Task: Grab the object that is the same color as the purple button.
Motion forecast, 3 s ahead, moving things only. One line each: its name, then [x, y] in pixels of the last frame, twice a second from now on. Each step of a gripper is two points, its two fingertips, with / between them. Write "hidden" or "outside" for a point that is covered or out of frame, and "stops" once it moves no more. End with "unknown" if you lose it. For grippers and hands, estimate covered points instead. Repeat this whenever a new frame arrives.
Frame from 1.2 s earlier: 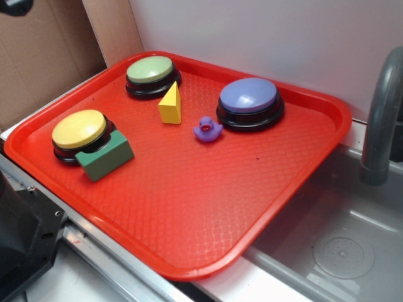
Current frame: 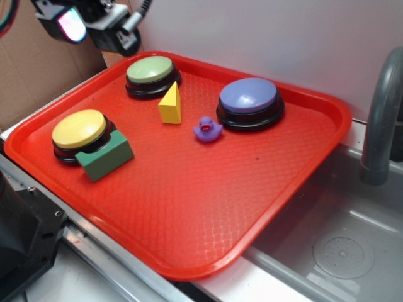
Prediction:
robot's right gripper: [83, 41]/[124, 49] [133, 71]/[180, 78] [167, 97]/[214, 103] [187, 113]/[230, 120] [190, 126]/[231, 133] [197, 132]/[223, 137] [190, 127]/[214, 131]

